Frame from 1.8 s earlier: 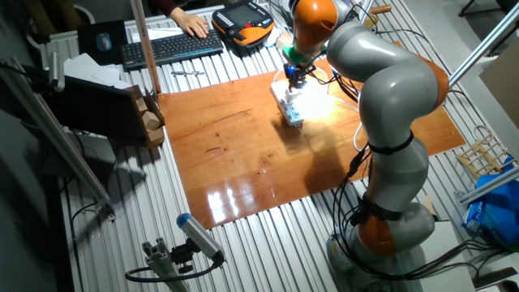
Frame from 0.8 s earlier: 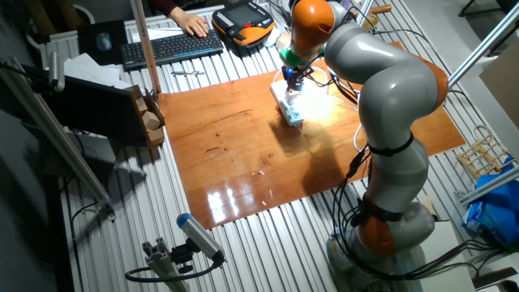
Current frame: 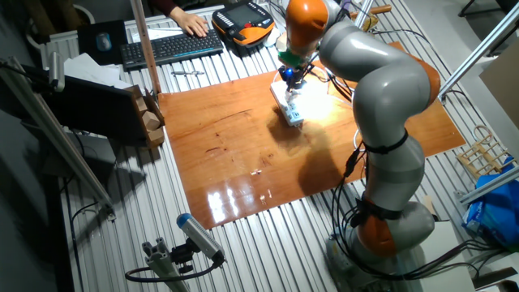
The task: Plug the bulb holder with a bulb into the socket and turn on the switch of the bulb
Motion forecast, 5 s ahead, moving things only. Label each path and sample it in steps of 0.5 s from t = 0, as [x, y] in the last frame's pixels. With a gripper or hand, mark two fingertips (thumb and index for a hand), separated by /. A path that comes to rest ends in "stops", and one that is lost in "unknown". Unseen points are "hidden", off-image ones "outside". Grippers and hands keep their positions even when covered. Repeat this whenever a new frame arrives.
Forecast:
gripper: [289, 90]/[289, 90] [289, 91]/[289, 91] [289, 91]/[289, 91] [292, 96]/[292, 96] [295, 99]/[295, 99] stops

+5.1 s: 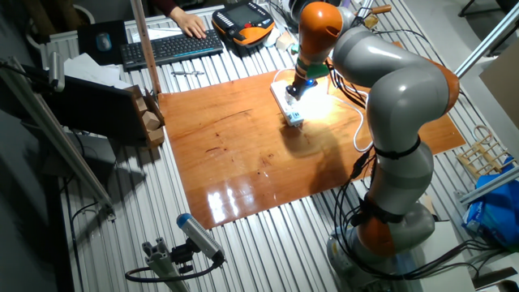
human hand: [204, 28]/[205, 37] [205, 26]/[206, 36] [205, 25]/[206, 36] [205, 25]/[206, 36] [205, 25]/[206, 36] [205, 25]/[206, 36] [205, 25]/[206, 36] [206, 25]/[206, 35] [206, 24]/[207, 35] [204, 25]/[205, 36] [194, 30]/[195, 40]

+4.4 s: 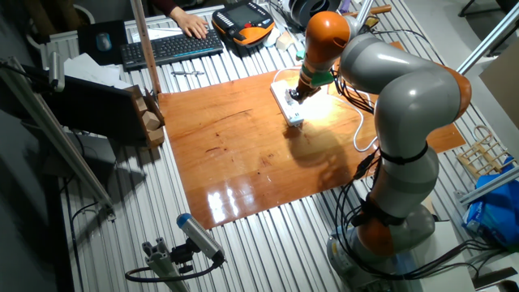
human hand: [206, 24]/[207, 36] [196, 29]/[197, 39] [187, 33]/[187, 43] [177, 37]/[178, 46] [192, 34]/[193, 43] [207, 32]/[208, 39] [208, 26]/[208, 36] [204, 25]/[204, 34] [188, 33]/[188, 41] [181, 37]/[182, 46] [186, 37]/[186, 47]

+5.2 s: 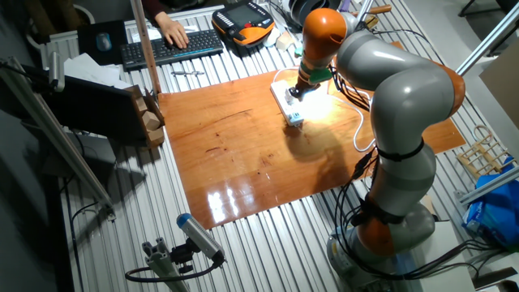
human hand: [187, 38]/[186, 47] [187, 38]/[186, 47] [187, 39]/[186, 47] [189, 38]/[187, 46] [192, 37]/[191, 44] [199, 36]/[197, 42] [209, 33]/[208, 40] [194, 32]/[192, 39] [157, 30]/[152, 37] [132, 33]/[120, 38] [142, 36]/[133, 43]

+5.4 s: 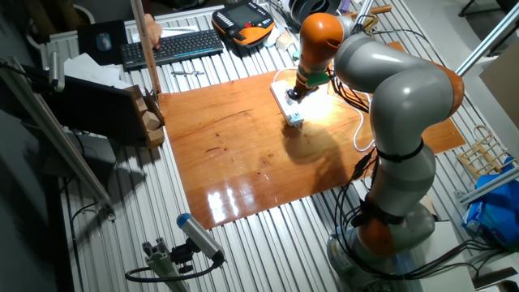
human hand: [161, 36]/[157, 48] [165, 38]/[162, 49] [175, 37]/[174, 47] [189, 36]/[189, 44] stops

